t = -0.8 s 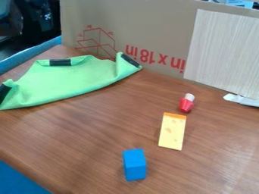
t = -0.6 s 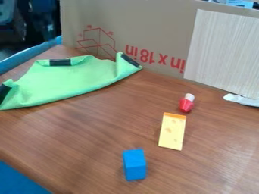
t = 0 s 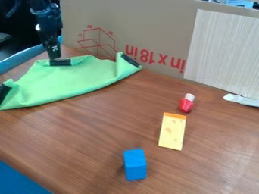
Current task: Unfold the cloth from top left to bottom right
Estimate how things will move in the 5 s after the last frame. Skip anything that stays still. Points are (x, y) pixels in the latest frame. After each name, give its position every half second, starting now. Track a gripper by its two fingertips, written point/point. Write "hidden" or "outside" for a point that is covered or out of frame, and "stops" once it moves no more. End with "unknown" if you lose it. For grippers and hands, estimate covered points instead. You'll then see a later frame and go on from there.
black robot gripper: (56, 59)/(54, 49) (58, 65)/(56, 55) (58, 65)/(57, 56) (58, 66)/(57, 57) (59, 67)/(58, 58) (61, 67)/(60, 58) (62, 67)/(62, 58) (61, 66)/(60, 58) (60, 66)/(59, 57) (59, 66)/(59, 58) (61, 68)/(61, 61)

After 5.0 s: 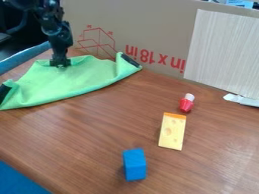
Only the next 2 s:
green cloth with black tabs: (67, 80) (68, 79) (68, 76) (67, 73) (68, 77)
black robot gripper: (61, 68)/(61, 61) (63, 68)/(62, 63) (62, 57)/(62, 53) (62, 49)/(63, 45) (66, 59)/(68, 55)

